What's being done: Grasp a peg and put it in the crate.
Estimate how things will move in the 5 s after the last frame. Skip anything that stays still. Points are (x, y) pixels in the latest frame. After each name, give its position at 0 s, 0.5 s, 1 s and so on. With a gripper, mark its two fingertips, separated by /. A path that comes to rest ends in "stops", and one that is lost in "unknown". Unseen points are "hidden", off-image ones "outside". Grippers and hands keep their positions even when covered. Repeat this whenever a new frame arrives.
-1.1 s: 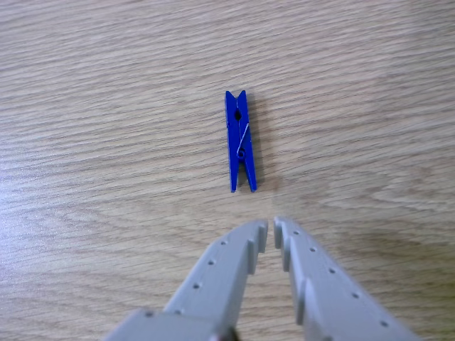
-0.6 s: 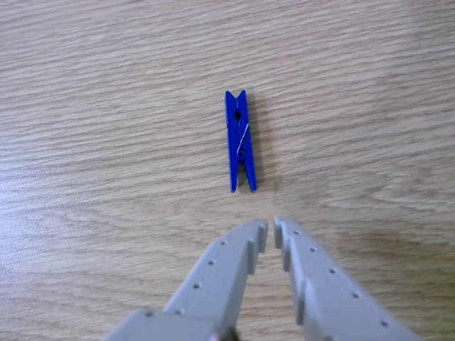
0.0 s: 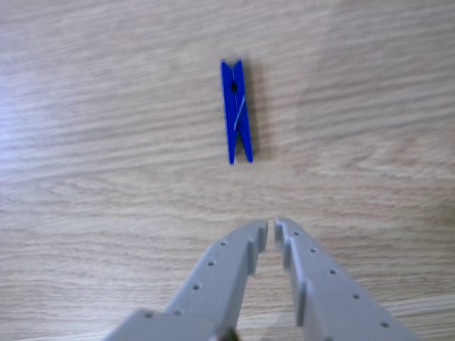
blue clothes peg: (236, 112) (249, 165) (255, 202) (257, 213) (259, 220) (261, 226) (262, 227) (261, 227) (263, 235) (342, 264) (420, 293)
white robot gripper: (265, 222)/(277, 220) (238, 221)/(277, 220) (197, 218)/(277, 220) (207, 218)/(277, 220) (225, 218)/(278, 219) (242, 219)/(278, 219) (245, 219)/(278, 220) (244, 220)/(277, 219) (240, 220)/(277, 219) (251, 221)/(277, 219) (262, 222)/(277, 219)

